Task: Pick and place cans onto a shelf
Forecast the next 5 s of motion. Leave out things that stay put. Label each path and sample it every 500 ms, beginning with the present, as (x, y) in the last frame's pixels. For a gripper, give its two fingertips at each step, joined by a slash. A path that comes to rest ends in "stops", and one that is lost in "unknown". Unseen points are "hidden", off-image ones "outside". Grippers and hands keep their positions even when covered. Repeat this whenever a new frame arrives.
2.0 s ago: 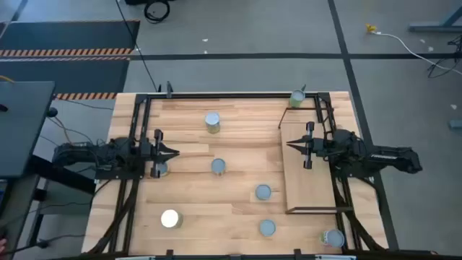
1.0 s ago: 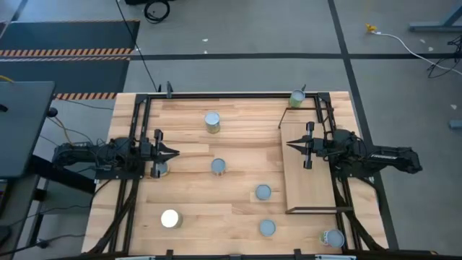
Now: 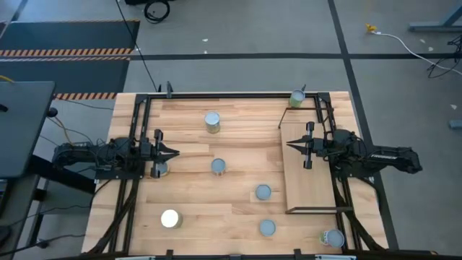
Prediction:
robot's left gripper: (179, 153)/(179, 154) (179, 153)/(179, 154) (179, 153)/(179, 154) (179, 153)/(179, 154) (179, 153)/(179, 154) (179, 153)/(179, 154) (179, 153)/(179, 154) (179, 150)/(179, 151) (179, 144)/(178, 145) (179, 141)/(179, 142) (177, 137)/(178, 138)
robot's right gripper: (286, 144)/(286, 142) (286, 144)/(286, 142) (286, 144)/(286, 142) (286, 144)/(286, 142) (286, 144)/(286, 142) (286, 144)/(286, 142) (286, 144)/(286, 142) (286, 144)/(286, 142) (286, 141)/(287, 140) (292, 132)/(292, 130) (282, 136)/(282, 136)

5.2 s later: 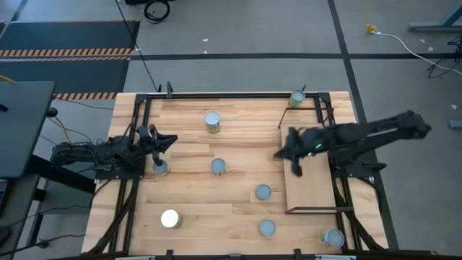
short blue-grey can: (263, 193) (263, 193) hidden hidden hidden (291, 139) (294, 135) hidden hidden hidden (292, 131)
robot's right gripper: (273, 158)/(273, 158) (268, 187)/(266, 174) (264, 202)/(261, 183) (264, 201)/(261, 183) (262, 196)/(261, 183) (284, 148)/(295, 139) (289, 135)/(301, 133) (287, 131)/(302, 129) (286, 131)/(302, 129) (262, 163)/(273, 152) (260, 213)/(267, 196)

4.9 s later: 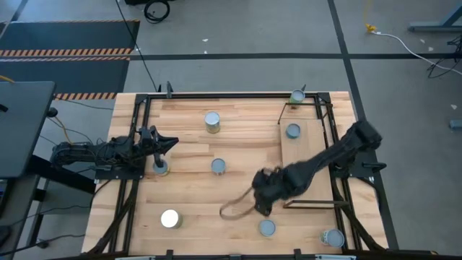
short can with yellowish label: (267, 227) hidden hidden hidden hidden hidden hidden hidden hidden (314, 129) hidden
robot's right gripper: (260, 204)/(267, 189) (265, 233)/(269, 215) (265, 238)/(265, 219) (269, 235)/(268, 217) (267, 227)/(267, 212) (281, 162)/(292, 151) (313, 138)/(327, 138) (312, 130)/(326, 130) (306, 128)/(320, 128) (305, 130)/(320, 130) (305, 126)/(321, 125)

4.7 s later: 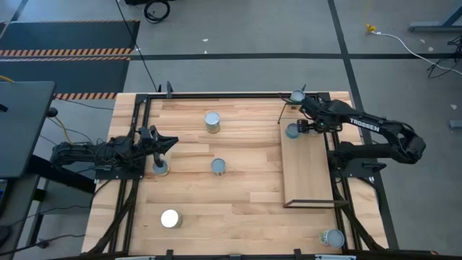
can with red and white label: (332, 238) (332, 238) (332, 238) hidden hidden hidden hidden hidden (276, 222) (268, 180) (287, 151)
robot's right gripper: (306, 130)/(322, 129) (301, 131)/(317, 129) (284, 169)/(296, 162) (297, 232)/(309, 220) (318, 255)/(335, 246) (321, 244)/(335, 236) (327, 242)/(331, 239) (319, 245)/(319, 245) (261, 237)/(262, 237) (263, 167)/(263, 166) (292, 151)/(292, 151)

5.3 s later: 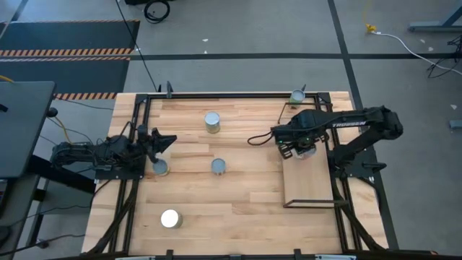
can with green label: (297, 99) (297, 99) (297, 99) (297, 99) (297, 99) (296, 99) (296, 98) (291, 86) (299, 108) (309, 128) (320, 145)
robot's left gripper: (177, 137)/(177, 138) (172, 127)/(171, 127) (160, 102)/(161, 103) (170, 83)/(172, 85) (171, 77)/(174, 79) (170, 76)/(173, 79) (169, 76)/(172, 79) (170, 77)/(173, 79) (175, 82)/(177, 84) (179, 100)/(178, 102) (181, 111)/(180, 113)
robot's right gripper: (302, 151)/(302, 151) (294, 150)/(294, 150) (290, 152)/(294, 150) (281, 94)/(293, 89) (289, 89)/(297, 85) (286, 96)/(294, 93) (290, 97)/(292, 96) (285, 83)/(285, 83) (301, 113)/(301, 112) (317, 135)/(317, 135) (319, 144)/(319, 144)

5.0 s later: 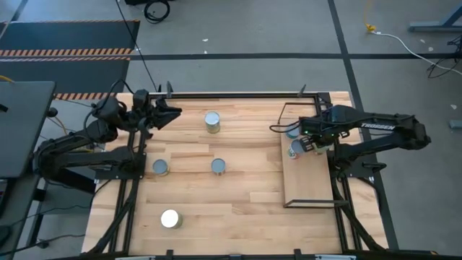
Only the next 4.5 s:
robot's left gripper: (181, 111)/(180, 113) (181, 108)/(180, 111) (181, 108)/(180, 111) (179, 107)/(177, 109) (167, 110)/(164, 114) (168, 133)/(165, 136) (171, 152)/(169, 155) (175, 140)/(175, 143) stops
robot's right gripper: (319, 144)/(319, 144) (315, 147)/(315, 147) (315, 150)/(317, 149) (311, 147)/(318, 144) (283, 131)/(288, 130) (225, 152)/(229, 148) (215, 173)/(219, 161) (214, 175)/(214, 157) (216, 176)/(216, 158) (217, 173)/(217, 160)

